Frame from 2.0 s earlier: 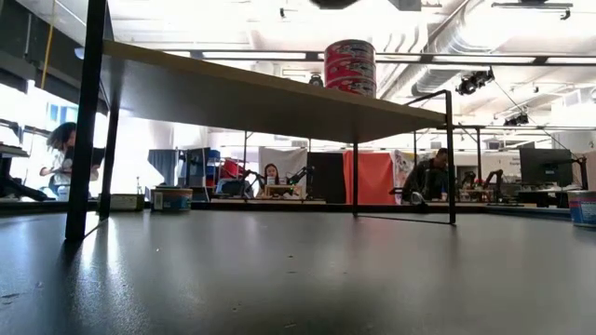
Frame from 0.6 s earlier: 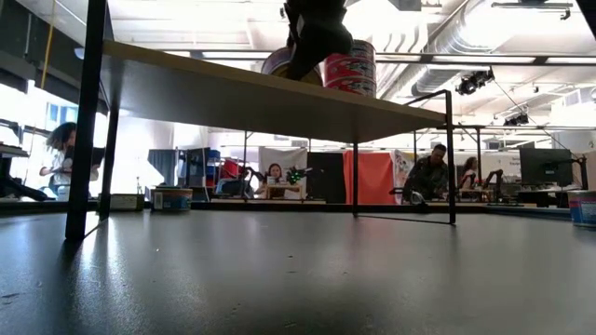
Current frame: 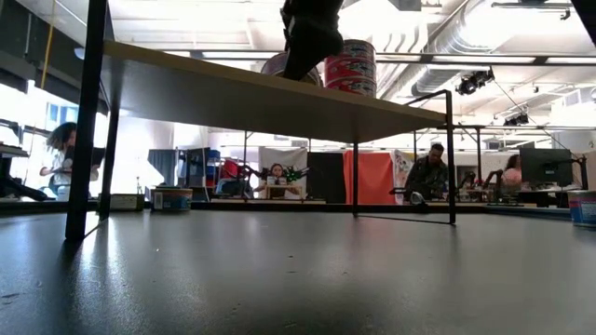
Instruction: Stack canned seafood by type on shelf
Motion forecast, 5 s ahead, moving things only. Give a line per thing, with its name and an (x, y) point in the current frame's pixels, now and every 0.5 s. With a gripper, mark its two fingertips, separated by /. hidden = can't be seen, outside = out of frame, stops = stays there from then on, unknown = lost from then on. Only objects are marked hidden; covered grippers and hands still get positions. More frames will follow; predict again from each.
blue tuna can with red stripe: (591, 208) (591, 208) (591, 208) (591, 208) (591, 208) (591, 208) (591, 208) (584, 209) (571, 210) (576, 202) (592, 188)
right gripper: (288, 81)/(291, 69) (294, 85)/(291, 74) (302, 78)/(293, 70) (317, 36)/(308, 35) (392, 36)/(387, 34) (575, 105)/(571, 101) (590, 153)/(589, 152) (594, 179)/(593, 179) (594, 192)/(588, 189) (594, 191)/(589, 187) (594, 183)/(594, 177)

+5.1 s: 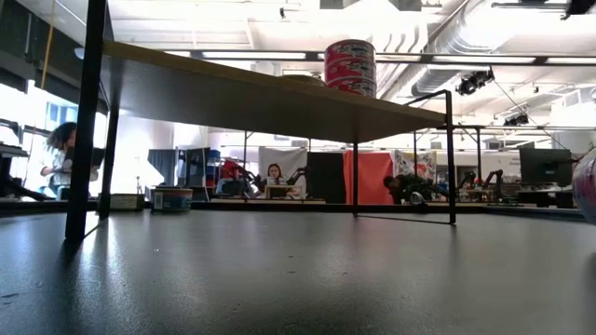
blue tuna can with red stripe: (594, 185) (593, 186) (590, 185) (588, 185) (587, 184) hidden (283, 7) (282, 33) (286, 49) (282, 56) (283, 56)
right gripper: (594, 181)/(594, 175) (594, 184)/(594, 179) (594, 184)/(583, 177) (594, 184)/(576, 174) (592, 184)/(571, 173) outside (291, 22)/(280, 0) (294, 46)/(281, 16) (296, 62)/(283, 32) (292, 71)/(280, 40) (292, 72)/(280, 40)

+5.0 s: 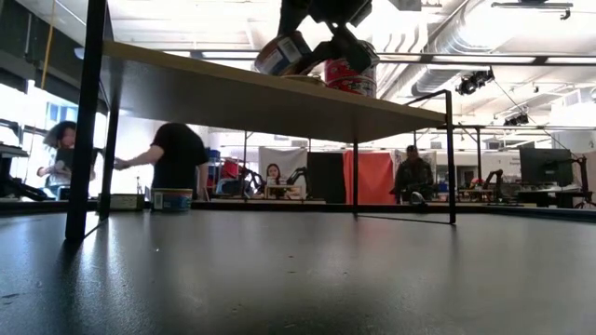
right gripper: (292, 72)/(280, 40) (300, 73)/(278, 42) (308, 74)/(275, 43) (313, 71)/(278, 37) (317, 69)/(282, 33) (321, 72)/(284, 39) outside outside outside outside outside

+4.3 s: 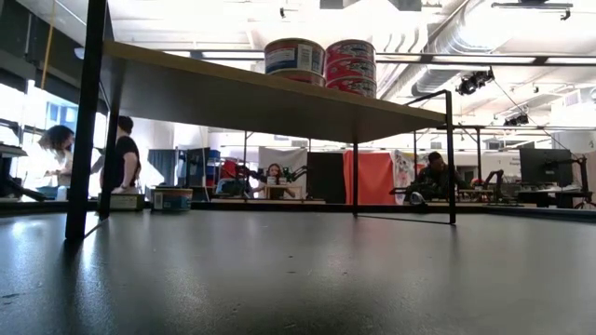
green albacore tuna can: hidden hidden hidden (508, 233) (475, 232) (449, 232) (450, 232) (450, 224) (445, 186) (430, 165) (405, 170)
right gripper: outside outside outside (530, 193)/(516, 192) (504, 188)/(491, 186) (485, 188)/(471, 187) (486, 195)/(468, 193) (488, 186)/(468, 184) (506, 128)/(489, 124) (498, 91)/(481, 83) (452, 76)/(437, 66)
left gripper: outside outside outside outside outside (414, 110)/(399, 124) (413, 151)/(398, 163) (413, 184)/(398, 193) (399, 189)/(383, 197) (377, 197)/(362, 202) (348, 208)/(335, 212)

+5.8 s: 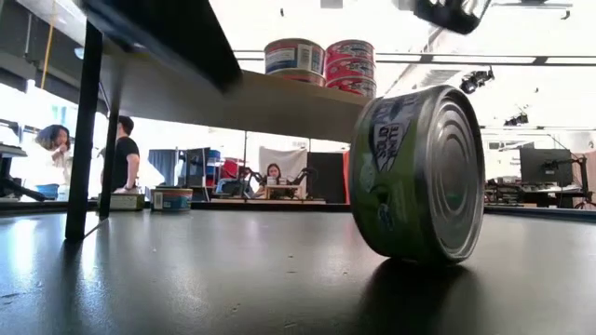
green albacore tuna can: (417, 175) (435, 178) (437, 178) hidden (241, 15) (235, 29) (224, 54) (221, 61) (221, 65) stops
right gripper: outside (427, 66)/(410, 37) (510, 174)/(408, 154) outside (245, 20)/(249, 9) (238, 36)/(242, 24) (227, 62)/(232, 48) outside outside outside outside

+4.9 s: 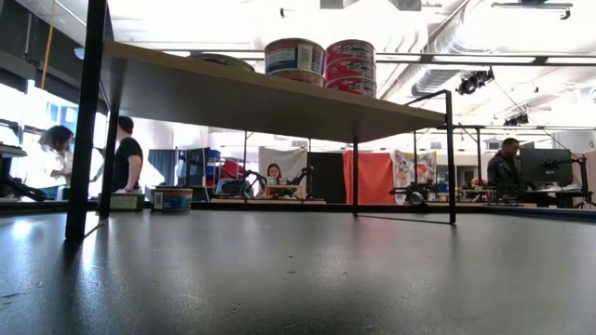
blue tuna can with red stripe: hidden hidden hidden hidden hidden hidden (23, 225) (372, 226) (479, 223) (498, 223) (496, 223)
right gripper: outside (557, 86)/(544, 83) (565, 62)/(557, 60) (557, 81)/(546, 79) (546, 90)/(536, 87) (538, 87)/(529, 83) (527, 67)/(517, 63) (531, 62)/(521, 60) (536, 83)/(527, 80) (554, 150)/(540, 144) (566, 197)/(549, 189)
left gripper: outside outside outside outside outside outside (0, 144)/(0, 149) (380, 147)/(359, 154) (401, 100)/(389, 105) (415, 104)/(401, 113) (423, 114)/(406, 127)

